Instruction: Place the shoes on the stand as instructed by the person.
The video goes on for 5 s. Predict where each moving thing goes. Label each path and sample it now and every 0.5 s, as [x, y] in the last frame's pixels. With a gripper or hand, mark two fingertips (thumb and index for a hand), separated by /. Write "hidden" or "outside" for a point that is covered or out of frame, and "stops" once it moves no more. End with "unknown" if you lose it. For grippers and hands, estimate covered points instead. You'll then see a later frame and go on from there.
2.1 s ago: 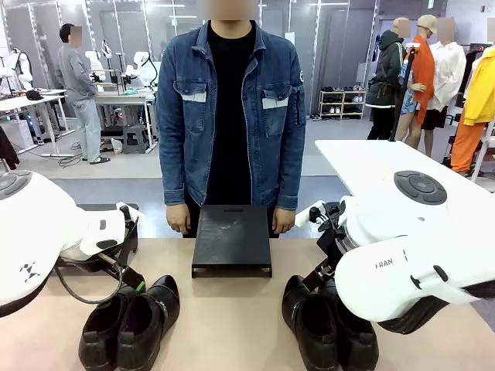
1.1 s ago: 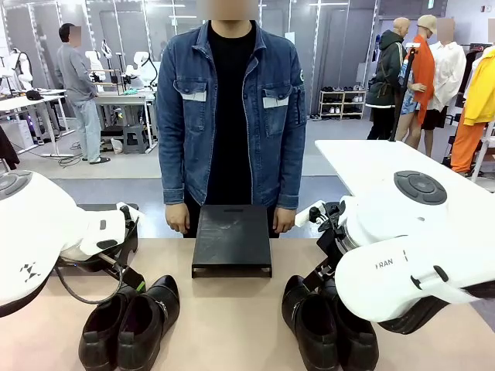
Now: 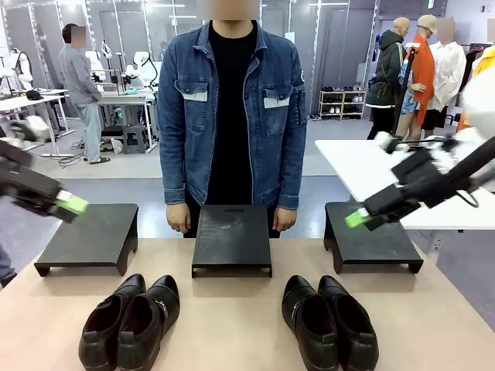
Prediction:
hand on the left: [189, 227]/[186, 233] [190, 226]/[187, 232] [192, 226]/[188, 230] [192, 221]/[187, 224] [185, 199]/[179, 202] [204, 171]/[197, 177] [216, 164]/[211, 176] [217, 184]/[219, 203] [218, 185]/[218, 203] [220, 183]/[218, 200] [225, 178]/[220, 196]
hand on the right: [275, 227]/[278, 233] [275, 227]/[278, 232] [276, 227]/[279, 232] [279, 226]/[282, 231] [282, 226]/[285, 231] [287, 225]/[291, 230] [287, 222]/[290, 227] [281, 220]/[284, 224] [284, 223]/[287, 228] [290, 225]/[293, 230] [305, 226]/[308, 230]
robot's left gripper: [80, 209]/[74, 218] outside outside outside outside outside outside outside outside outside [1, 227]/outside
robot's right gripper: [369, 228]/[353, 222] [471, 237]/[483, 211] outside outside stops

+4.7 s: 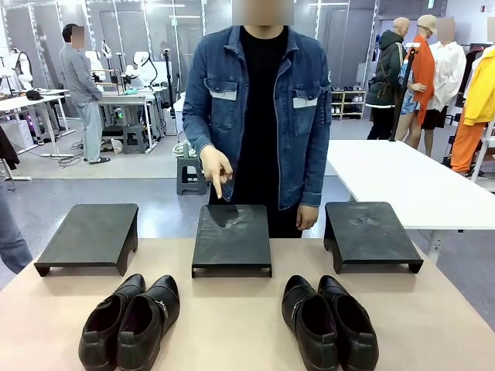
pair of black leather shoes: [130, 323] [130, 323] [130, 323] [130, 323] [130, 323] [130, 323] [130, 323] [129, 323] [125, 320] [120, 317] [113, 310]
hand on the right: [297, 225]/[300, 230] [310, 226]/[313, 231] [304, 228]/[307, 232] [298, 229]/[301, 234] [295, 229]/[298, 234] [293, 229]/[296, 234] [293, 228]/[296, 233] [293, 228]/[296, 233] stops
robot's left gripper: outside [32, 242]/outside [83, 261]/[33, 259] [110, 291]/[61, 293] [128, 292]/[83, 295] [136, 304]/[92, 307] [147, 311]/[106, 314] [132, 326]/[123, 327] [127, 324]/[126, 324] [127, 319]/[122, 319] [108, 293]/[103, 293]

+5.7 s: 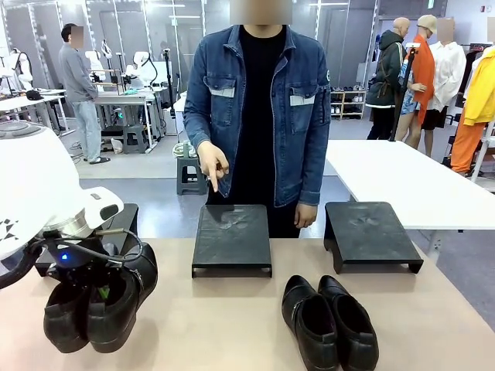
pair of black leather shoes: [101, 298] [138, 273] [175, 248] [208, 229] [228, 224] stops
robot's left gripper: [104, 293]/[99, 293] [118, 278]/[113, 278] [173, 242]/[169, 243] [212, 222]/[208, 222] [230, 220]/[226, 220] [231, 222]/[228, 222] [236, 223]/[223, 222] [243, 218]/[216, 218] stops

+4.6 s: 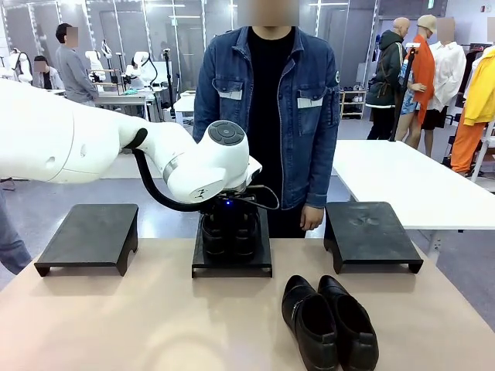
hand on the left: outside outside [215, 216]/[209, 221] [219, 215]/[212, 221] [225, 213]/[218, 219] [232, 206]/[226, 216] [218, 210]/[211, 216] [185, 185]/[179, 185] [134, 113]/[124, 105] [136, 144]/[120, 145] [139, 175]/[117, 184]
hand on the right: [301, 226]/[304, 230] [302, 226]/[305, 231] [306, 225]/[309, 230] [306, 227]/[309, 232] [310, 227]/[313, 232] [312, 226]/[316, 231] [304, 226]/[307, 231] [288, 227]/[291, 232] [276, 227]/[279, 233] stops
robot's left gripper: [244, 218]/[214, 217] [245, 214]/[215, 214] [235, 175]/[203, 181] [178, 164]/[153, 185] [87, 185]/[84, 218] [28, 233]/[38, 267] [16, 252]/[26, 287] stops

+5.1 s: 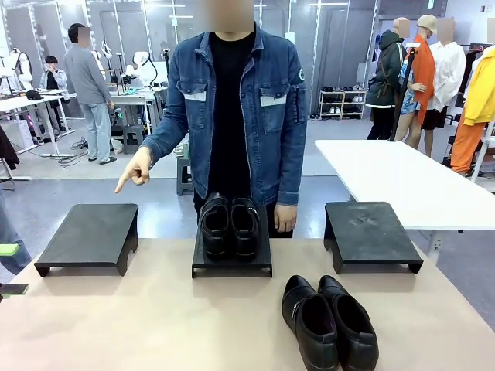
hand on the left: [139, 181]/[116, 192] [145, 177]/[122, 189] [151, 175]/[128, 185] [155, 177]/[131, 186] [154, 178]/[129, 190] [152, 179]/[127, 191] [152, 180]/[127, 192] outside outside outside outside
hand on the right: [276, 226]/[279, 232] [286, 227]/[289, 233] [295, 228]/[298, 233] [299, 227]/[302, 232] [299, 228]/[302, 233] [299, 228]/[302, 233] outside outside outside outside outside
robot's left gripper: [15, 253]/[25, 288] [24, 249]/[33, 283] [107, 226]/[103, 260] [216, 229]/[188, 259] [296, 258]/[249, 272] [328, 285]/[279, 289] [374, 293]/[324, 299] [372, 306]/[326, 310] [362, 318]/[318, 320] [351, 324]/[321, 324] [338, 328]/[329, 328]

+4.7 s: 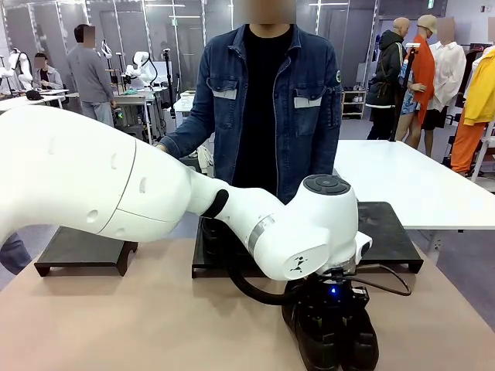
pair of black leather shoes: [330, 324] [329, 322] [323, 304] [305, 273] [231, 248] [136, 244] [90, 249] [85, 255] [73, 242] [62, 220] [80, 220]
robot's left gripper: [335, 326]/[331, 326] [335, 328]/[331, 328] [331, 312]/[327, 312] [310, 272]/[306, 271] [228, 240]/[225, 240] [127, 238]/[124, 238] [80, 250]/[77, 250] [81, 254]/[78, 254] [62, 239]/[59, 239] [57, 222]/[54, 222] [76, 221]/[73, 221]

